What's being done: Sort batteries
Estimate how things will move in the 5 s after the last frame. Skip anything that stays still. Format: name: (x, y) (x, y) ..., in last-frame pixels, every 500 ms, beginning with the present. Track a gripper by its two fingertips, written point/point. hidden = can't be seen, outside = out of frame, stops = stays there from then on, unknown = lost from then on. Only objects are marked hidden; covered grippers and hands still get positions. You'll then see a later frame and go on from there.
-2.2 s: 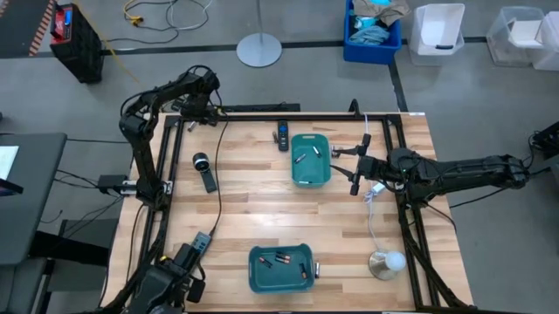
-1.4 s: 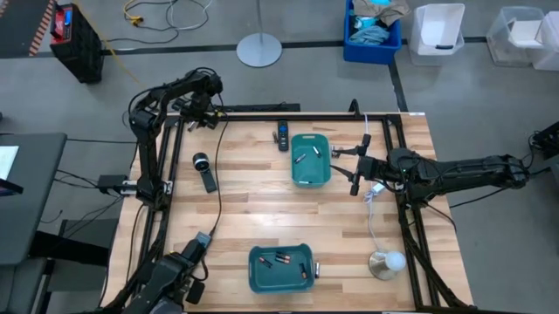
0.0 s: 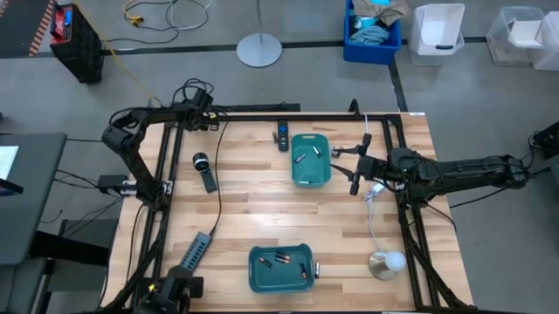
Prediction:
robot's left gripper: (195, 124)/(201, 124) (195, 124)/(201, 125) (198, 121)/(204, 122) (192, 123)/(202, 125) (189, 125)/(199, 126) (190, 125)/(200, 127) (195, 128)/(202, 129) (200, 130)/(202, 131) (207, 131)/(209, 131) (210, 129)/(212, 130) (218, 129)/(220, 130)

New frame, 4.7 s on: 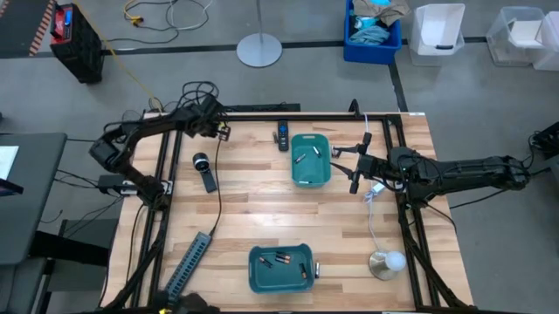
silver battery: hidden hidden hidden hidden (310, 167) (309, 173) (308, 179) stops
robot's left gripper: (211, 129)/(213, 130) (229, 130)/(231, 131) (266, 136)/(267, 138) (303, 147)/(303, 149) (312, 156)/(314, 161) (306, 150)/(309, 158) (278, 150)/(281, 159) (261, 151)/(264, 159) (260, 153)/(262, 161) stops
robot's right gripper: (330, 162)/(334, 148) (330, 162)/(334, 148) (330, 161)/(334, 147) (330, 159)/(334, 145) (330, 158)/(335, 144) (330, 146)/(338, 138) (339, 146)/(350, 143) (339, 153)/(350, 152) (338, 151)/(349, 152) stops

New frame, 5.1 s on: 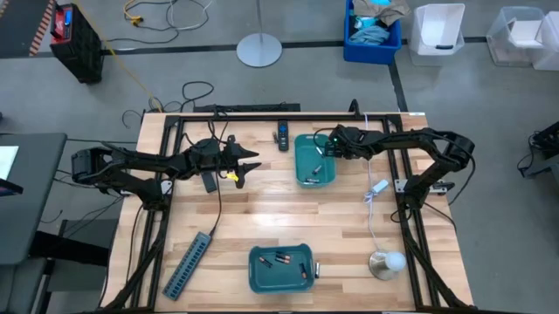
black and copper battery: hidden hidden hidden hidden hidden hidden hidden hidden (303, 188) (299, 209) (292, 258)
robot's left gripper: (260, 155)/(262, 164) (260, 155)/(262, 164) (260, 155)/(262, 164) (260, 155)/(262, 164) (260, 155)/(262, 164) (260, 155)/(262, 164) (260, 155)/(262, 164) (265, 162)/(267, 170) (272, 171)/(273, 179) (273, 177)/(274, 185) (273, 183)/(275, 191)
robot's right gripper: (337, 152)/(345, 153) (339, 153)/(344, 153) (339, 153)/(342, 154) (340, 152)/(342, 153) (340, 153)/(341, 153) (341, 150)/(342, 150) (339, 147)/(341, 147) (325, 154)/(327, 154) (308, 177)/(309, 176) (297, 213)/(298, 212) (294, 262)/(294, 260)

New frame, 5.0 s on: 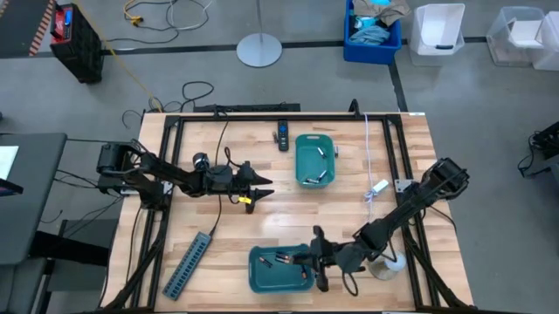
black and copper battery: (292, 258) (293, 268) (291, 276) (289, 277) (289, 279) (290, 284) (290, 280) stops
robot's right gripper: (294, 262)/(294, 260) (291, 274)/(292, 267) (291, 274)/(291, 262) (316, 250)/(321, 237) (321, 270)/(325, 258) (314, 277)/(319, 265) (315, 274)/(321, 264) (315, 274)/(321, 264) (318, 267)/(320, 261) (318, 264)/(318, 262) (320, 259)/(320, 258)

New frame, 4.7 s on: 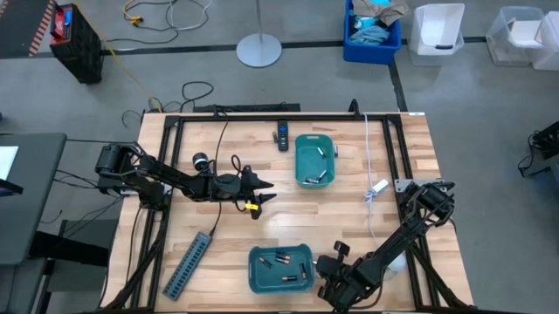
silver battery: (317, 267) (324, 257) (326, 243) (324, 207) (322, 175) hidden hidden hidden hidden hidden hidden
robot's left gripper: (275, 187)/(277, 195) (275, 187)/(277, 195) (275, 187)/(277, 195) (275, 187)/(277, 196) (271, 181)/(274, 189) (268, 157)/(272, 164) (262, 136)/(266, 141) (269, 132)/(269, 141) (265, 126)/(263, 137) (267, 125)/(266, 135) (273, 131)/(271, 140)
robot's right gripper: (318, 263)/(318, 262) (325, 253)/(325, 252) (326, 242)/(326, 241) (322, 210)/(322, 210) (324, 161)/(325, 161) (316, 154)/(317, 153) (312, 158)/(317, 153) (311, 163)/(315, 151) (314, 159)/(318, 147) (316, 162)/(321, 151) (314, 164)/(318, 152)

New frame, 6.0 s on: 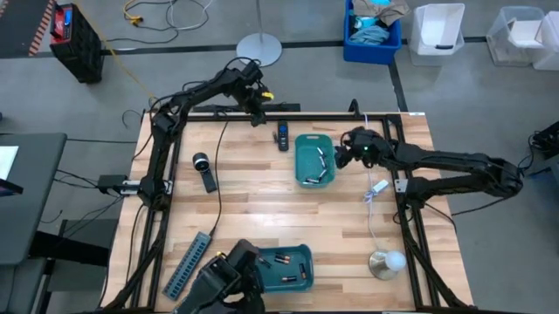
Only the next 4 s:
robot's right gripper: (334, 148)/(342, 143) (339, 152)/(347, 150) (339, 150)/(348, 149) (335, 150)/(344, 149) (332, 149)/(342, 148) (331, 150)/(340, 148) (331, 146)/(339, 142) (335, 158)/(341, 149) (329, 166)/(335, 158)

